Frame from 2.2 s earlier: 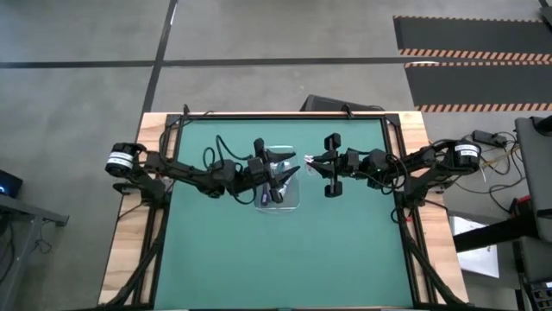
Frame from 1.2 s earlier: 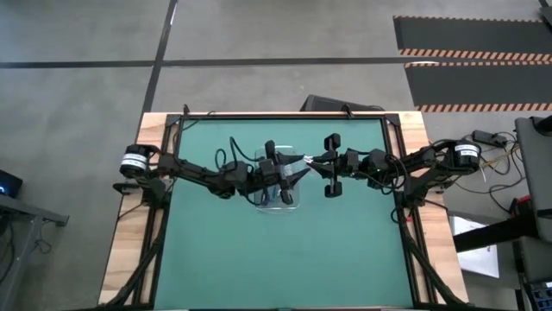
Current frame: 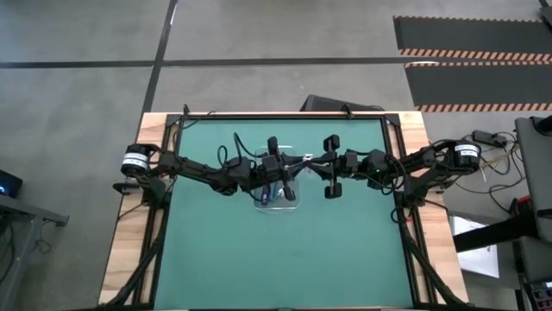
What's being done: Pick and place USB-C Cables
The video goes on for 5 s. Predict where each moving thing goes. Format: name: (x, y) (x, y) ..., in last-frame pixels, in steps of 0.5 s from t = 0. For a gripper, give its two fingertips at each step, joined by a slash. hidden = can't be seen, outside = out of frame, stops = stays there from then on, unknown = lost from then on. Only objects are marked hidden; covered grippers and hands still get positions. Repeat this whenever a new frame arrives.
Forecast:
white coiled USB-C cable: (309, 162) (309, 163) (308, 163) (305, 163) (296, 159) (286, 155) hidden hidden hidden hidden hidden
robot's left gripper: (311, 158)/(311, 159) (311, 160)/(311, 161) (311, 160)/(311, 160) (308, 157)/(308, 157) (298, 155)/(299, 155) (286, 149)/(286, 150) (286, 151)/(287, 151) (280, 159)/(281, 159) (281, 163)/(281, 164) stops
robot's right gripper: (307, 162)/(307, 160) (307, 164)/(307, 155) (310, 163)/(310, 153) (316, 162)/(316, 151) (318, 159)/(319, 149) (318, 159)/(319, 148) (322, 156)/(323, 146) (328, 155)/(329, 145) stops

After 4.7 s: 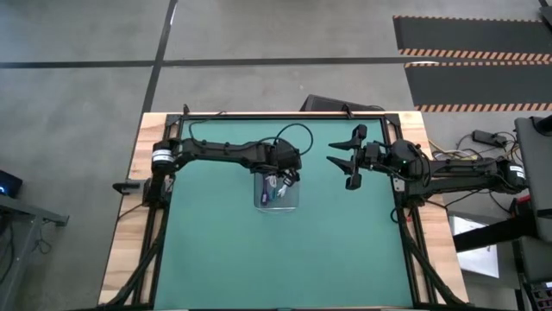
robot's left gripper: (280, 164)/(281, 165) (281, 164)/(281, 165) (281, 164)/(282, 165) (278, 161)/(284, 166) (277, 168)/(280, 176) (270, 181)/(272, 190) (250, 173)/(252, 181) (239, 173)/(241, 181) (231, 180)/(231, 181) (222, 180)/(222, 180) (218, 180)/(218, 180)
robot's right gripper: (327, 156)/(329, 145) (327, 156)/(329, 145) (327, 156)/(329, 145) (327, 156)/(329, 145) (327, 157)/(328, 146) (325, 169)/(325, 163) (328, 172)/(328, 172) (335, 174)/(335, 174) (339, 174)/(339, 174) (346, 172)/(346, 172) (352, 171)/(352, 171)

